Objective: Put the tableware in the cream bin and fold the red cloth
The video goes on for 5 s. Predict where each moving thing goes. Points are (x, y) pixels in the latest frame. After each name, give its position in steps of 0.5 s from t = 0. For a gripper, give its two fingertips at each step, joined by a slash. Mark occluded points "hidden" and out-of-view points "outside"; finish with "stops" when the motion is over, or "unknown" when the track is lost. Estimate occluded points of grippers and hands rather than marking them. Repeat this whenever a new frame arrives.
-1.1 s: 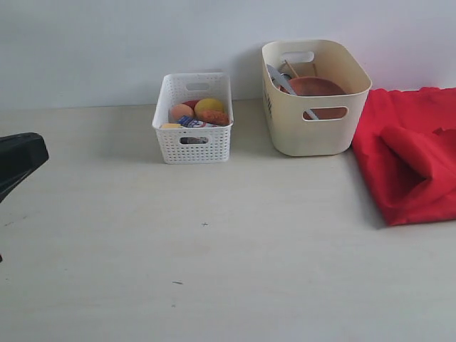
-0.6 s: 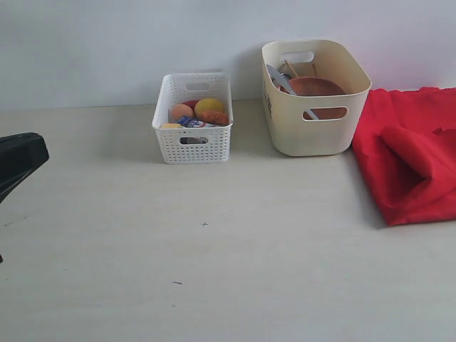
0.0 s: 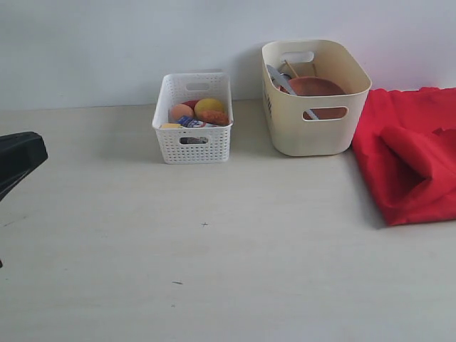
robot's left gripper: (69, 148)/(69, 148) (3, 170)/(4, 170) outside outside outside stops

